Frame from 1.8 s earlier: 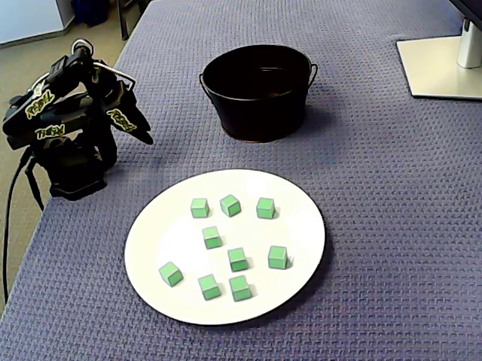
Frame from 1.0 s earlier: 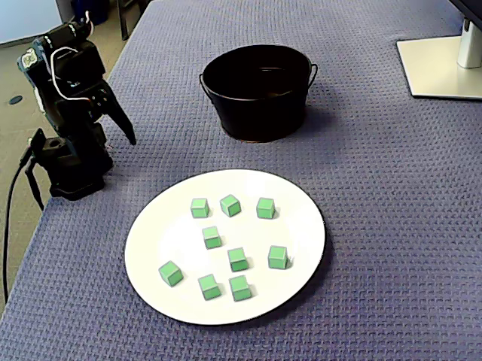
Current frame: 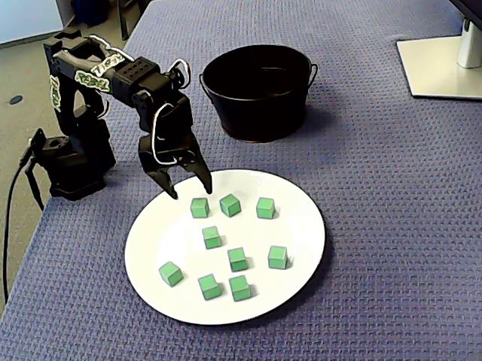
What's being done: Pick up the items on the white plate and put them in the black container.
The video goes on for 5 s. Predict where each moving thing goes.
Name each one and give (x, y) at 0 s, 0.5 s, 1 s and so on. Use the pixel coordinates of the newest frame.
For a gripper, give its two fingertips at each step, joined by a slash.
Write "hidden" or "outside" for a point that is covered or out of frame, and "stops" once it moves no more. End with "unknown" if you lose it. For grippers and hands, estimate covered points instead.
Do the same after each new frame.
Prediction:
green cube: (200, 208) (198, 208) (198, 195) (211, 131) (239, 98) hidden hidden hidden hidden hidden hidden
gripper: (175, 201)/(194, 201) (185, 211)/(201, 210) (187, 211)/(190, 211) (201, 105)/(204, 103) (241, 65)/(243, 64) (242, 106)/(243, 105) (235, 84)/(249, 72) (218, 138)/(244, 122) (216, 192)/(242, 178) (221, 206)/(246, 192) (220, 218)/(240, 205)

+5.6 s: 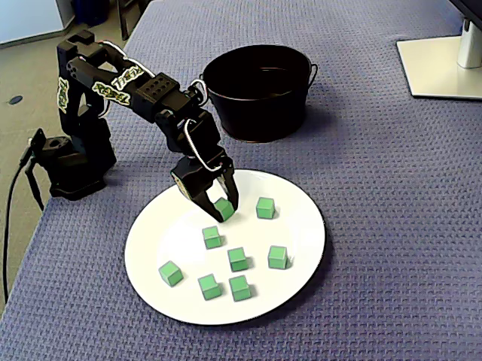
green cube: (223, 209) (230, 92) (242, 51) (250, 85) (251, 100) stops
green cube: (212, 238) (212, 238) (212, 238) (212, 238) (212, 238) (212, 238) (212, 238) (212, 238) (212, 238) (212, 238) (204, 225)
gripper: (222, 224)/(225, 222) (231, 101)/(233, 98) (248, 64)/(250, 62) (253, 95)/(257, 90) (240, 75)/(257, 60) (200, 194)/(227, 187) (207, 216)/(235, 210) (192, 231)/(215, 228) (194, 243)/(216, 241) (196, 245)/(214, 243) (197, 247)/(200, 247)

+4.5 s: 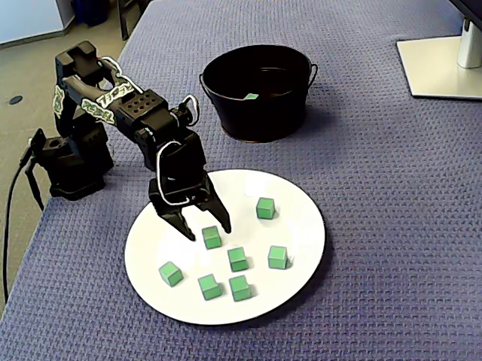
green cube: (212, 238) (204, 225) (221, 110) (242, 62) hidden hidden hidden hidden hidden hidden hidden
gripper: (196, 245)/(214, 243) (197, 247)/(200, 247) (221, 97)/(224, 95) (243, 65)/(244, 63) (240, 90)/(247, 83) (224, 65)/(245, 49) (149, 217)/(164, 226) (152, 256)/(165, 270) (162, 262)/(176, 275) (162, 266)/(175, 278) (163, 270)/(170, 276)

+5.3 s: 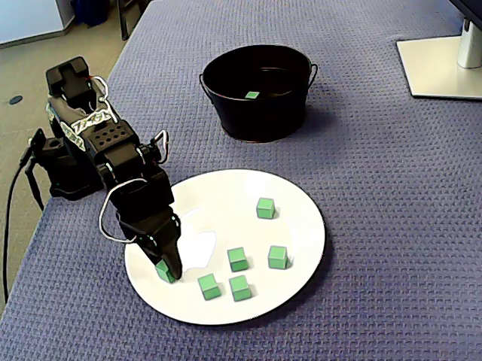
green cube: (167, 271) (175, 199) (243, 30) (236, 90) hidden hidden hidden hidden hidden hidden hidden
green cube: (265, 208) (265, 208) (265, 208) (265, 208) (265, 208) (265, 208) (265, 208) (265, 208) (266, 208) (258, 165) (246, 94)
gripper: (164, 271)/(166, 272) (175, 209)/(177, 209) (243, 43)/(245, 42) (237, 92)/(242, 88) (236, 47)/(248, 35) (240, 166)/(261, 164) (243, 205)/(264, 208) (251, 209)/(271, 212) (253, 211)/(260, 212) (255, 209)/(258, 209) (237, 35)/(239, 32)

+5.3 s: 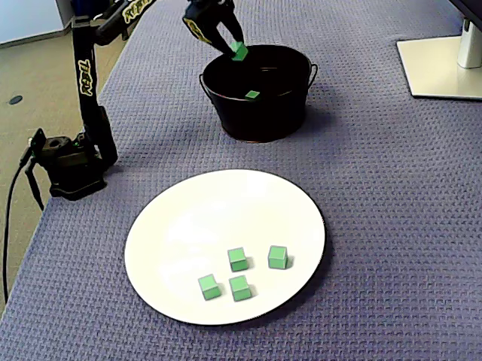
green cube: (237, 259) (237, 259) (237, 259) (237, 259) (236, 260) (231, 263) (230, 210) (242, 38) (227, 94) (228, 102) (228, 102)
gripper: (234, 56)/(235, 54) (221, 83)/(233, 74) (199, 122)/(220, 110) (208, 236)/(230, 228) (222, 264)/(244, 256) (222, 276)/(236, 271) (224, 260)/(227, 259) (244, 31)/(246, 29) (215, 107)/(219, 104) (225, 49)/(241, 35) (140, 220)/(151, 232)

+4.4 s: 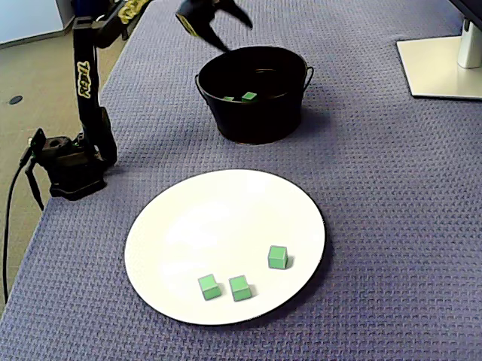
green cube: (209, 287) (209, 287) (209, 287) (204, 284) (198, 281) (197, 279) (196, 279) hidden hidden hidden hidden
gripper: (226, 55)/(243, 41) (148, 184)/(163, 187) (166, 261)/(179, 286) (188, 263)/(203, 285) (190, 267)/(196, 277) (189, 263)/(192, 267) (187, 266)/(189, 269) (187, 266)/(188, 268) outside (243, 31)/(244, 28) (248, 100)/(255, 90)

